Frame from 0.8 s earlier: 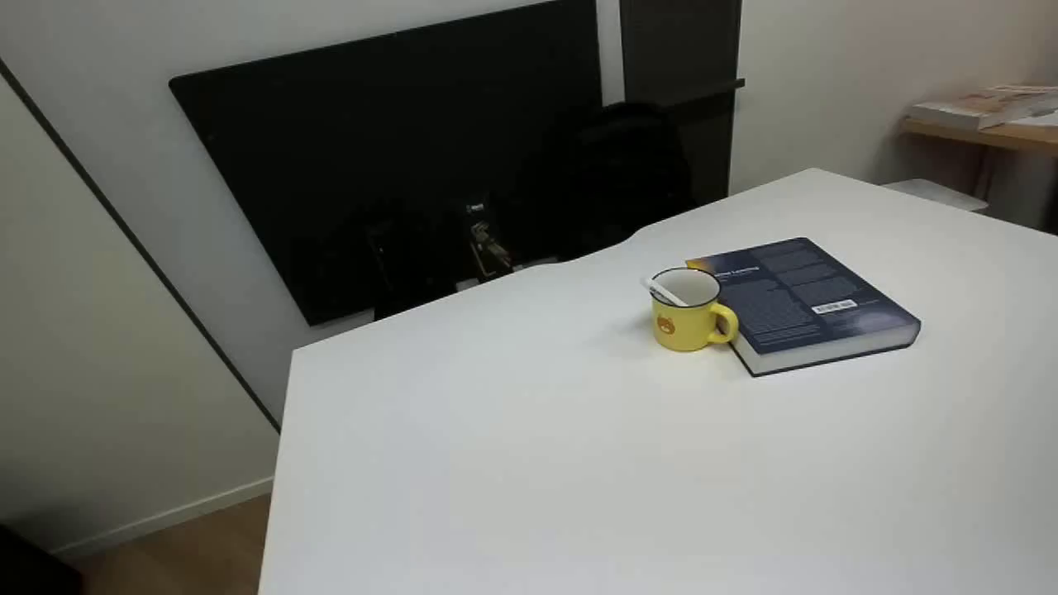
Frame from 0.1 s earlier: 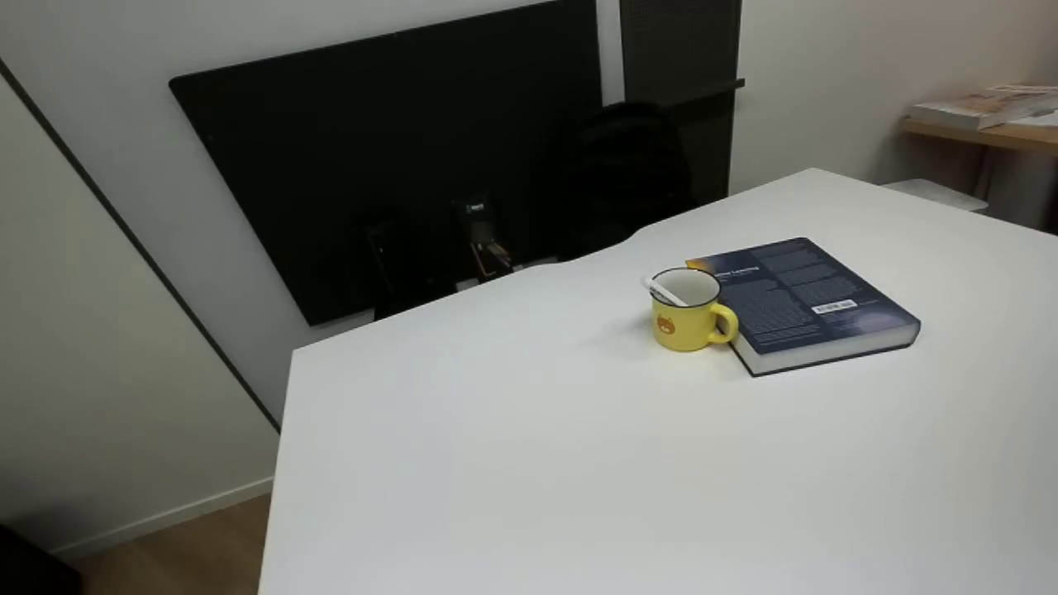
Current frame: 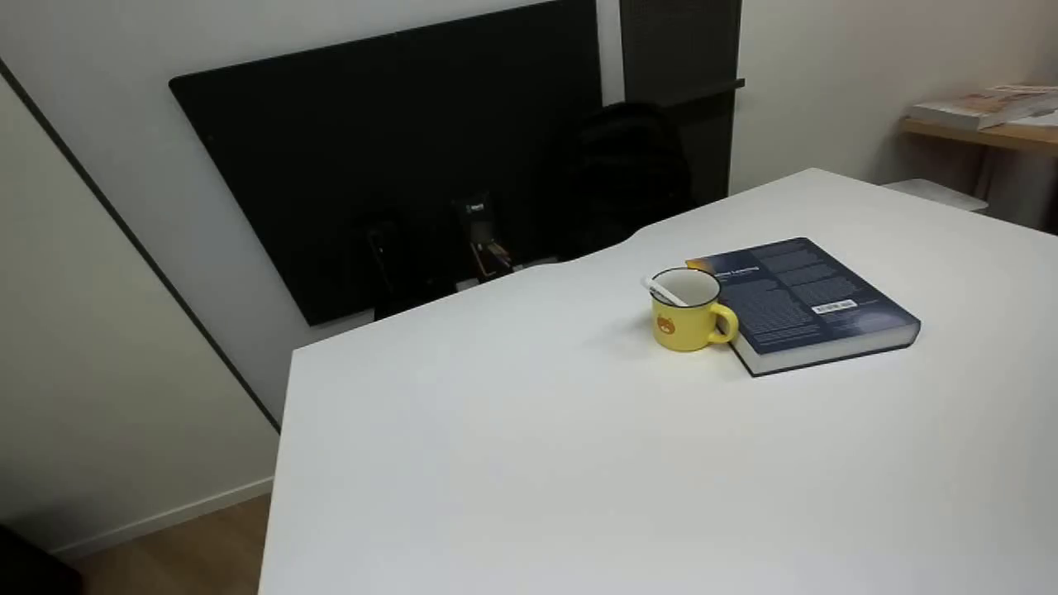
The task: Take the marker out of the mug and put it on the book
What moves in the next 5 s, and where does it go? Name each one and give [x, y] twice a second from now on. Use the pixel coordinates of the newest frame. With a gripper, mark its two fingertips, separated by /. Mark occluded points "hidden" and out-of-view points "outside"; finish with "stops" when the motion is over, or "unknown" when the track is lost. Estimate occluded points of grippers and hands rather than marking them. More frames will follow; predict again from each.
gripper: outside outside outside [889, 119]/[867, 155] [792, 137]/[773, 177] [755, 137]/[735, 175] [754, 140]/[736, 179] [725, 192]/[727, 238] [698, 215]/[708, 258] [669, 231]/[683, 271] [655, 247]/[671, 287]

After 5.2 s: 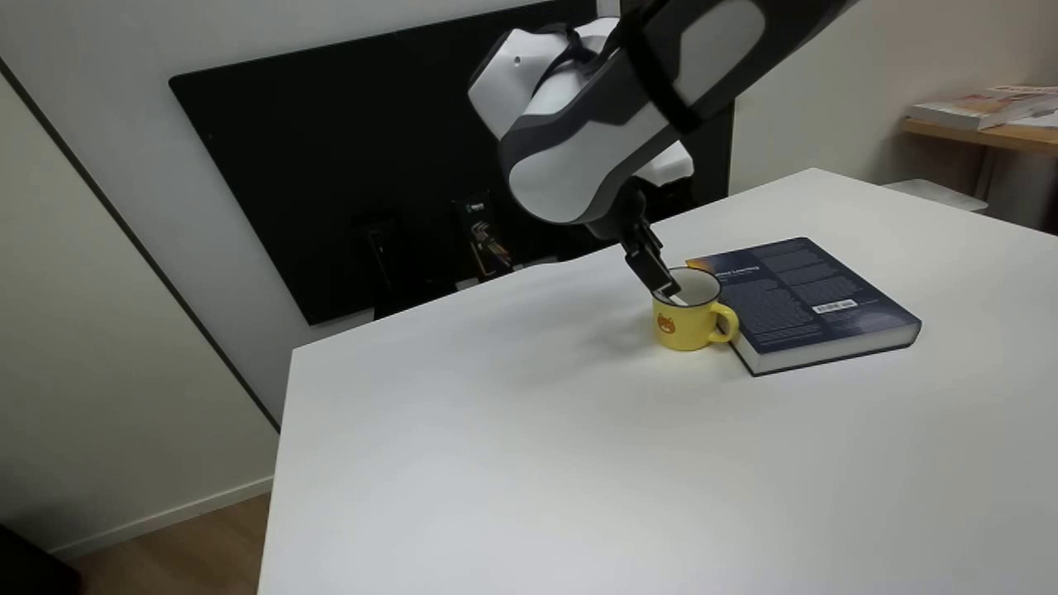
white marker with blue cap: [678, 301] [678, 301] [678, 301] [678, 299] [675, 289] [671, 271] [674, 197] [714, 177] [779, 212] [794, 258] [791, 273]
gripper: [656, 251]/[672, 291] [653, 258]/[669, 298] [650, 259]/[666, 299] [652, 270]/[665, 302] [658, 283]/[663, 294] [657, 261]/[659, 269] [650, 162]/[651, 170] [701, 151]/[702, 158] [769, 190]/[770, 197] [792, 225]/[794, 233] [788, 218]/[788, 246]

